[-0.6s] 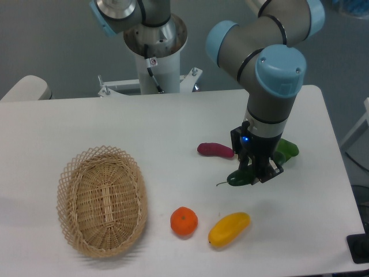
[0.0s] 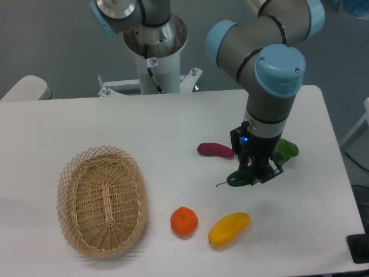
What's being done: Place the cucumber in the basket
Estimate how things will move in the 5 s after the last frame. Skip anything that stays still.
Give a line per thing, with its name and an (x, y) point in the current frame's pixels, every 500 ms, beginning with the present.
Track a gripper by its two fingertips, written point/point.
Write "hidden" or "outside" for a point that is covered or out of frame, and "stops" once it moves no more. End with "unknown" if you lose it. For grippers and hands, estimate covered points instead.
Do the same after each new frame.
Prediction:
dark green cucumber: (257, 169) (211, 178) (166, 183) (126, 182) (110, 189) (105, 192) (102, 195) stops
gripper: (254, 182)/(245, 172) (226, 193)/(217, 183) (161, 198)/(151, 190) (128, 191)/(117, 186) (112, 201)/(100, 199) (105, 208)/(94, 206) (105, 207)/(93, 204) (111, 209)/(82, 200) (130, 224)/(96, 218) (191, 218)/(158, 204) (246, 194)/(218, 170)

